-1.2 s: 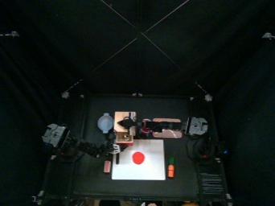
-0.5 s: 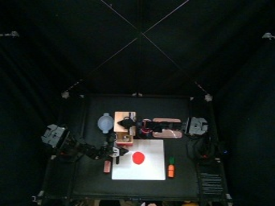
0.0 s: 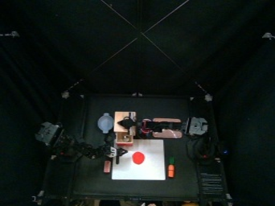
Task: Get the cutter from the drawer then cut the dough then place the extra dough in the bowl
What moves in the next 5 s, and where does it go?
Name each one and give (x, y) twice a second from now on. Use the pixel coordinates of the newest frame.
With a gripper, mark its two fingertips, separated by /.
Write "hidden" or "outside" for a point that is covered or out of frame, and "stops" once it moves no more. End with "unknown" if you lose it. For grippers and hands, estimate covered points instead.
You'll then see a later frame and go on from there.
left gripper: (128, 151)/(128, 152) (120, 153)/(121, 157) (117, 139)/(117, 147) (116, 133)/(116, 138) (115, 133)/(116, 138) (115, 133)/(116, 138) (115, 133)/(116, 137) (115, 132)/(115, 137) (114, 132)/(115, 137) (114, 132)/(115, 137) (114, 129)/(115, 135)
right gripper: (117, 123)/(117, 123) (117, 123)/(117, 123) (119, 126)/(119, 127) (124, 135)/(124, 137) (124, 136)/(124, 138) (123, 136)/(123, 139) (123, 136)/(123, 139) (124, 136)/(124, 139) (124, 137)/(124, 139) (123, 137)/(123, 138) (124, 135)/(124, 136)

